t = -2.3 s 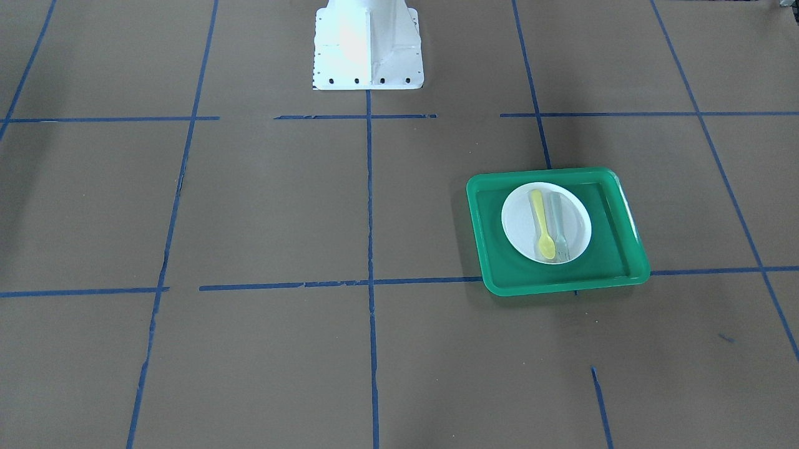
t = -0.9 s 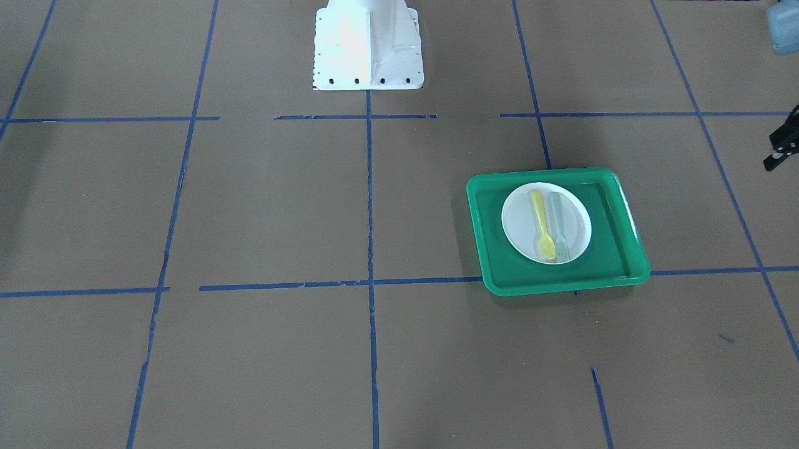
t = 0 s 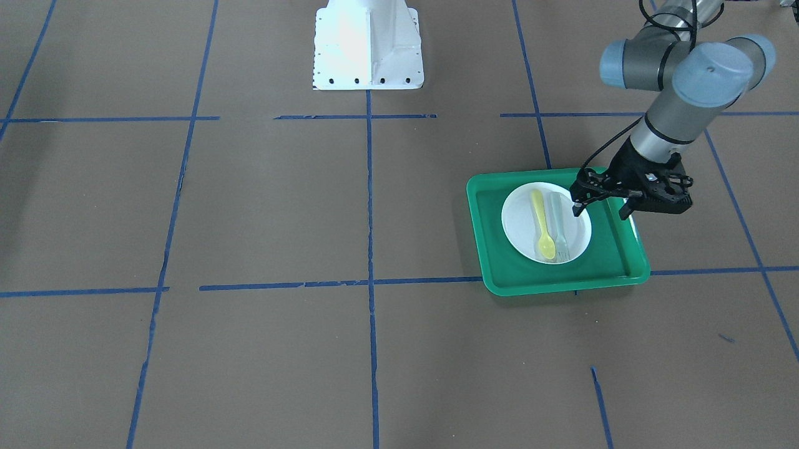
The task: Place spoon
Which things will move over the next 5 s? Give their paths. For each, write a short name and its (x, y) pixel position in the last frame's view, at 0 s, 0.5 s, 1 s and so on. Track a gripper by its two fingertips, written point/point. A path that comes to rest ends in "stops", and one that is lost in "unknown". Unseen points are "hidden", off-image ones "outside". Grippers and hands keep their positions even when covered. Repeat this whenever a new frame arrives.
yellow plastic spoon: (543, 227) (543, 227) (543, 227) (543, 227) (543, 227) (543, 227) (543, 227) (543, 227) (537, 230) (530, 234) (514, 232)
robot's left gripper: (624, 220)/(579, 216) (573, 219)/(534, 217) (555, 223)/(525, 222) (548, 225)/(530, 224) (548, 227)/(531, 226) (546, 227)/(534, 227) (545, 227)/(536, 227) (544, 226)/(536, 226) (556, 230)/(548, 230) (537, 236)/(530, 237) (503, 231)/(496, 232)

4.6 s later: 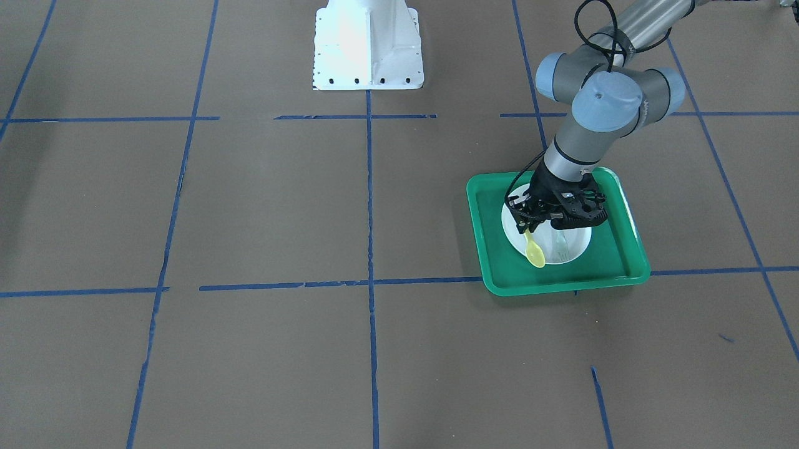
yellow plastic spoon: (528, 234) (510, 232) (496, 230) stops
robot's left gripper: (528, 235)/(520, 235) (499, 230)/(492, 231) (496, 230)/(488, 231) (505, 228)/(485, 230) (551, 225)/(512, 229) (655, 215)/(606, 213) outside/(755, 188) outside outside stops

